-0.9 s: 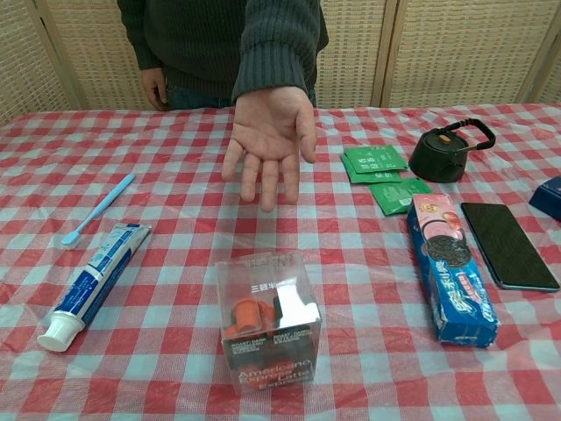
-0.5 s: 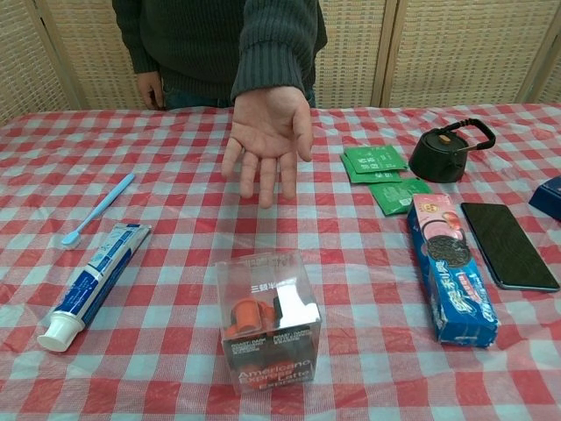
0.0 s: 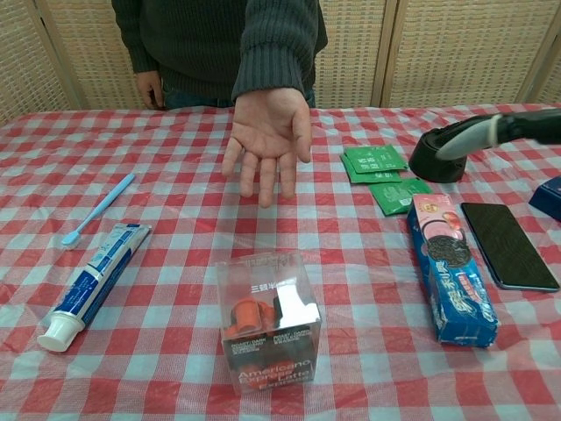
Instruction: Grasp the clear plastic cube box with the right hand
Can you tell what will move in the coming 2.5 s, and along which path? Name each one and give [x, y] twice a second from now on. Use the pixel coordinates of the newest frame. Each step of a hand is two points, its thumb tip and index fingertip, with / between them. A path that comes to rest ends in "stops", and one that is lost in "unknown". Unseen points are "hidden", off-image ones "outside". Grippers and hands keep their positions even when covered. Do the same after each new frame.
clear plastic cube box: [269, 321] [269, 321] [268, 324] [236, 252] [226, 108] [272, 127]
robot hand: [559, 254]/[438, 155] [410, 336]/[279, 232] [309, 358]/[208, 272] [246, 270]/[174, 189] [229, 106]/[182, 30] [281, 132]/[229, 55]
human hand on the right: [305, 160]/[288, 197] [303, 159]/[286, 195] [299, 158]/[282, 193] [296, 161]/[280, 196] [291, 164]/[271, 198] [310, 157]/[294, 196]

